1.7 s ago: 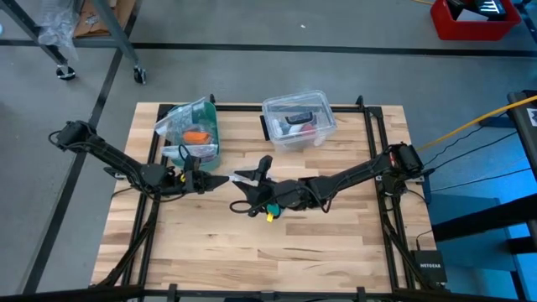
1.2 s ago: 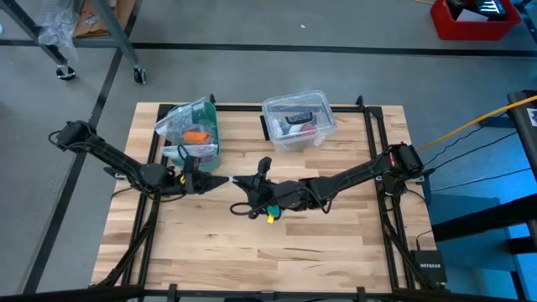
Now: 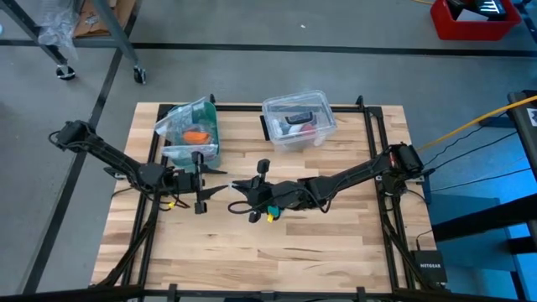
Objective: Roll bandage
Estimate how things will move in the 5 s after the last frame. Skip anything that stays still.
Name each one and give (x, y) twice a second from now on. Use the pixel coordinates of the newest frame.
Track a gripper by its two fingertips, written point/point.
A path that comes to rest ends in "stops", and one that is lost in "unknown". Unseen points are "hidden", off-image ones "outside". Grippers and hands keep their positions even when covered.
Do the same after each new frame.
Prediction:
clear plastic bag: (238, 185) (236, 185) (234, 185) (232, 187) (231, 188) (229, 189) stops
robot's left gripper: (227, 174)/(228, 186) (228, 180)/(229, 186) (227, 181)/(227, 181) (227, 180)/(227, 180) (226, 183)/(226, 184) (226, 181)/(226, 187) (226, 183)/(226, 184) (223, 180)/(223, 180) (224, 182)/(224, 187) (227, 178)/(226, 187) (226, 186)/(224, 192)

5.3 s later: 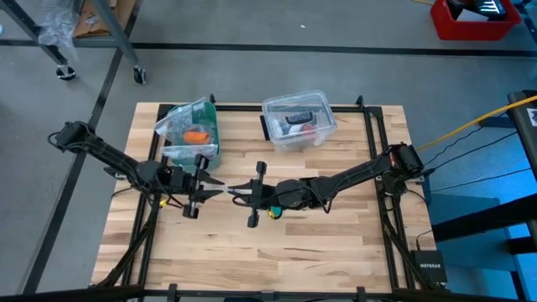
robot's left gripper: (224, 185)/(223, 191) (230, 187)/(229, 194) (232, 190)/(231, 193) (232, 191)/(231, 193) (232, 191)/(232, 194) (232, 192)/(232, 192) (233, 193)/(233, 193) (232, 190)/(232, 190) (229, 185)/(229, 185) (231, 192)/(231, 192) (231, 193)/(231, 193)
robot's right gripper: (228, 190)/(229, 187) (228, 190)/(229, 187) (228, 190)/(229, 188) (230, 191)/(231, 188) (233, 190)/(233, 187) (233, 191)/(233, 187) (232, 196)/(233, 186) (233, 192)/(233, 191) (237, 195)/(238, 192) (234, 195)/(235, 190) (232, 201)/(233, 192)

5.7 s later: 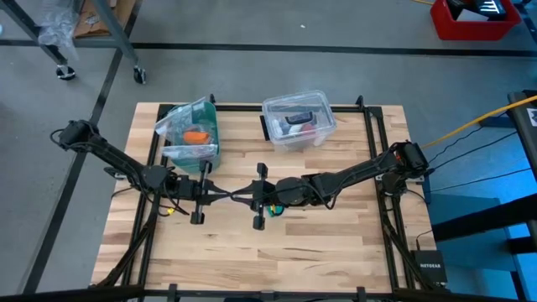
robot's left gripper: (230, 194)/(230, 194) (229, 191)/(229, 191) (228, 187)/(228, 187) (228, 185)/(228, 185) (228, 184)/(228, 184) (228, 184)/(228, 184) (228, 184)/(228, 184) (227, 190)/(227, 190) (225, 205)/(225, 205) stops
robot's right gripper: (232, 198)/(233, 194) (232, 197)/(232, 195) (232, 197)/(232, 195) (235, 199)/(235, 197) (241, 201)/(241, 199) (247, 207)/(247, 205) (251, 210)/(251, 208) (244, 207)/(246, 198) (242, 209)/(244, 198) (237, 207)/(240, 196) (238, 212)/(239, 200)

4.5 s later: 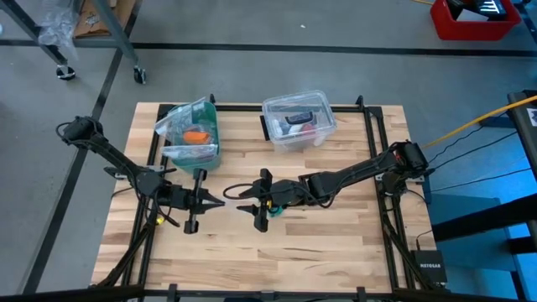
clear plastic bag: (225, 200) (225, 200) (225, 200) (225, 200) (223, 200) (222, 197) (222, 196) (222, 194) (224, 189) (238, 172) (250, 167)
robot's left gripper: (224, 204)/(224, 204) (224, 204)/(224, 204) (224, 204)/(224, 204) (222, 204)/(222, 204) (220, 202)/(220, 202) (218, 203)/(218, 203) (219, 204)/(219, 206) (230, 200)/(230, 200) (223, 192)/(222, 200) (224, 198)/(222, 210) (241, 193)/(240, 201)
robot's right gripper: (237, 207)/(240, 196) (238, 212)/(239, 200) (237, 207)/(239, 196) (236, 205)/(238, 194) (235, 205)/(237, 193) (232, 208)/(235, 198) (233, 201)/(233, 200) (231, 200)/(231, 200) (238, 193)/(238, 193) (259, 171)/(259, 171) (273, 170)/(273, 170)

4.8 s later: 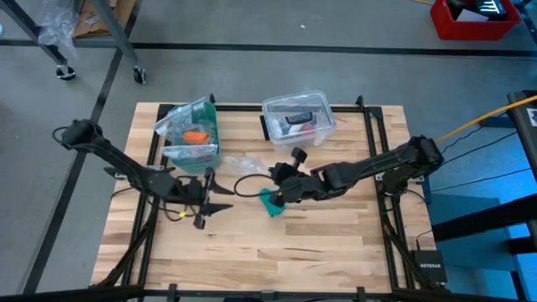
clear plastic bag: (248, 166) (252, 168) (260, 161) (266, 154) (268, 151) (268, 151) (269, 152) (269, 151) (271, 147) (276, 139) (284, 137)
green bandage: (270, 202) (270, 202) (270, 202) (270, 202) (273, 205) (280, 211) (282, 211) (281, 204) (276, 181) (269, 161) (266, 151)
robot's left gripper: (235, 194)/(233, 205) (248, 195)/(248, 202) (256, 191)/(260, 197) (257, 187)/(261, 192) (266, 196)/(268, 201) (274, 204)/(274, 209) (274, 209)/(274, 209) (271, 205)/(271, 205) (259, 175)/(259, 175) (256, 159)/(256, 159) (254, 154)/(254, 154)
robot's right gripper: (269, 169)/(269, 169) (274, 171)/(274, 171) (283, 166)/(283, 166) (292, 156)/(292, 156) (294, 155)/(294, 155) (294, 155)/(294, 155) (295, 155)/(295, 155) (297, 154)/(297, 154) (292, 154)/(292, 154) (290, 149)/(290, 149) (286, 153)/(286, 153)

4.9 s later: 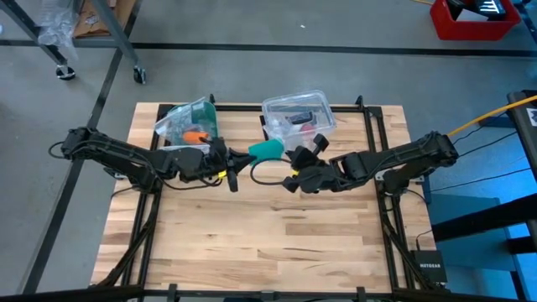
clear plastic bag: (284, 135) (287, 148) (283, 165) (280, 175) (276, 184) (273, 192) (270, 199) (268, 206) (265, 208) (264, 203) (262, 197)
green bandage: (266, 151) (267, 154) (261, 181) (262, 185) (263, 188) (263, 193) (262, 199) (261, 205) (260, 206) (258, 199) (256, 193)
robot's left gripper: (254, 154)/(254, 154) (255, 156)/(255, 156) (253, 179)/(253, 179) (257, 176)/(257, 176) (261, 185)/(261, 186) (260, 191)/(259, 199) (245, 190)/(240, 199) (228, 183)/(222, 194) (244, 178)/(240, 190) (250, 179)/(247, 191) (249, 182)/(249, 183)
robot's right gripper: (288, 152)/(288, 152) (275, 166)/(275, 166) (272, 180)/(272, 180) (265, 197)/(265, 197) (262, 196)/(262, 196) (261, 203)/(261, 203) (256, 213)/(256, 213) (267, 217)/(267, 217) (275, 211)/(275, 211) (271, 205)/(271, 205) (268, 193)/(268, 193)

